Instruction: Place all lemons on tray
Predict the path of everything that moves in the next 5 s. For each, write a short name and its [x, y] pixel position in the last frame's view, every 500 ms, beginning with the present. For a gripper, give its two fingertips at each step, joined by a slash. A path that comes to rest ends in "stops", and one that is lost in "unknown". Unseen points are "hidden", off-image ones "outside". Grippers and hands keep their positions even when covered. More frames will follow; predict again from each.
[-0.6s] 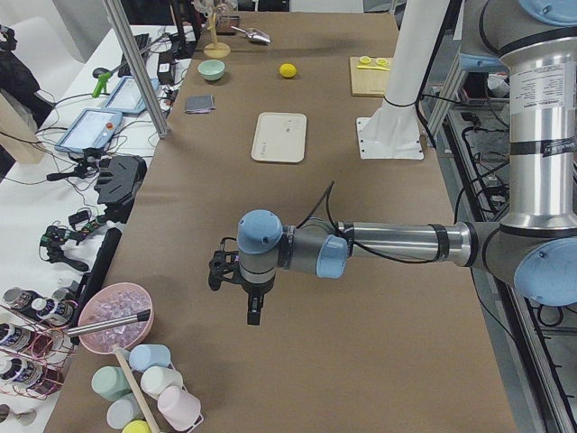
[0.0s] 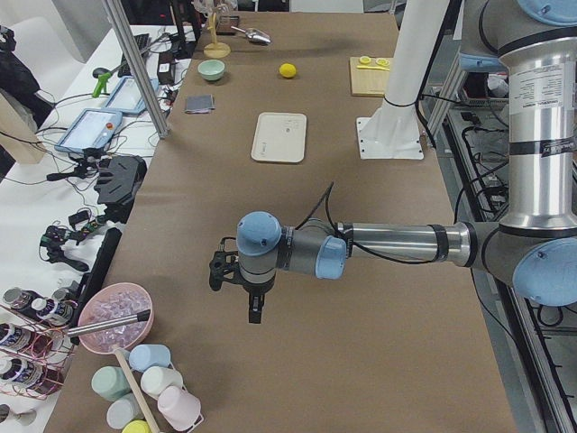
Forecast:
green lemon: hidden hidden [262, 232] [262, 232] [262, 232] [262, 232] [262, 232] [263, 231] [263, 228] [261, 198] [260, 170]
robot's left gripper: [256, 316]/[259, 284] [247, 296]/[252, 267] [238, 258]/[242, 233] [242, 239]/[243, 216] [259, 231]/[260, 210] [261, 232]/[263, 211] [261, 238]/[264, 217] [261, 242]/[263, 222] [262, 234]/[262, 223] [255, 215]/[255, 203] [259, 176]/[259, 165]
robot's right gripper: [286, 7]/[289, 0] [285, 11]/[289, 4] [285, 27]/[289, 19] [286, 47]/[289, 39] [289, 58]/[290, 49] [287, 65]/[287, 56] [286, 68]/[286, 59] [285, 68]/[285, 60] [285, 72]/[285, 64] [285, 75]/[285, 67] [285, 75]/[285, 69]

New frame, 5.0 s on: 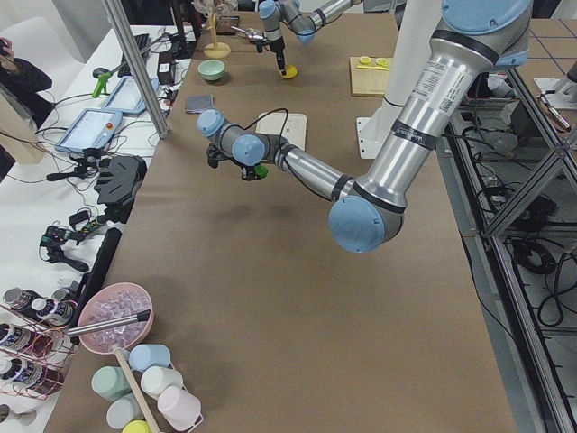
green lemon: [259, 171] [267, 158] [276, 144] stops
yellow lemon: [288, 71] [279, 76] [270, 81] [264, 91] [265, 100] [270, 107] [274, 114] stops
robot's left gripper: [258, 180]/[258, 169] [268, 152]/[268, 142] [276, 148]/[277, 139] [275, 149]/[275, 133] [259, 166]/[257, 148] [236, 194]/[238, 175] [237, 248]/[241, 224] [256, 318]/[259, 285] [255, 332]/[260, 298] [251, 322]/[255, 289] [251, 321]/[255, 288]
robot's right gripper: [285, 75]/[285, 70] [280, 75]/[279, 70] [267, 82]/[266, 78] [257, 95]/[256, 91] [266, 105]/[263, 102] [275, 113]/[272, 110] [274, 112]/[269, 108] [264, 100]/[261, 96] [271, 78]/[269, 77] [280, 58]/[277, 57] [276, 43]/[275, 38]

